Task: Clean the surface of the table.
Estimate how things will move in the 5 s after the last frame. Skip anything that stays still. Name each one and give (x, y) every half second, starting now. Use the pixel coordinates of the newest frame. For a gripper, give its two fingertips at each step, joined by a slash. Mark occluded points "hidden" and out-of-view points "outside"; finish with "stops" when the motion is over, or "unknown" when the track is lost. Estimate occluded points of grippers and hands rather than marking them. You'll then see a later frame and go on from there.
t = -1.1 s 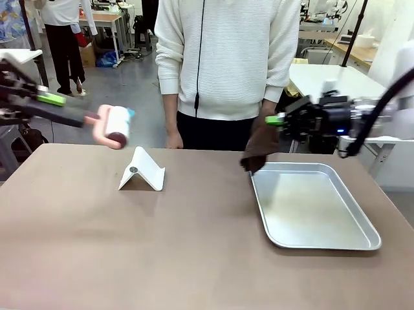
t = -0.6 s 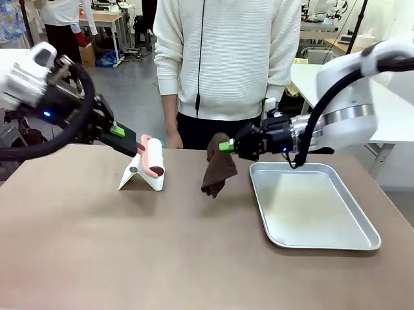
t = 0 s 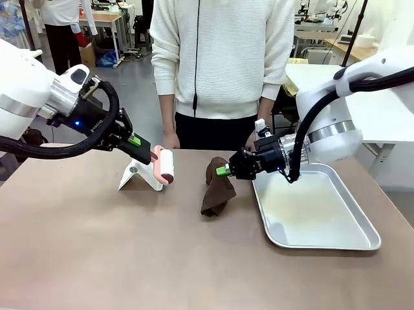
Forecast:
robot's left gripper: (140, 145)/(135, 149) (141, 146)/(135, 151) (140, 144)/(135, 148) (143, 143)/(137, 146) (144, 146)/(138, 149) (144, 148)/(138, 151) (148, 143)/(125, 154) (145, 142)/(124, 152) (145, 137)/(120, 149) (130, 124)/(107, 142) (72, 123)/(62, 148)
robot's right gripper: (218, 175)/(217, 173) (217, 175)/(217, 173) (219, 172)/(219, 170) (219, 176)/(218, 175) (216, 178)/(216, 177) (217, 179)/(216, 177) (221, 183)/(214, 172) (222, 185)/(214, 172) (224, 186)/(215, 169) (239, 176)/(232, 158) (284, 167)/(291, 145)

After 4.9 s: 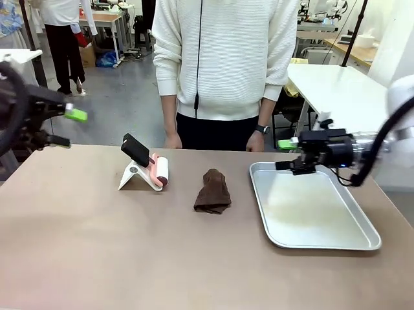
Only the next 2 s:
robot's left gripper: (85, 121)/(72, 144) (43, 139)/(51, 166) (45, 147)/(56, 174) stops
robot's right gripper: (276, 167)/(280, 145) (322, 166)/(336, 144) (331, 162)/(344, 139) stops

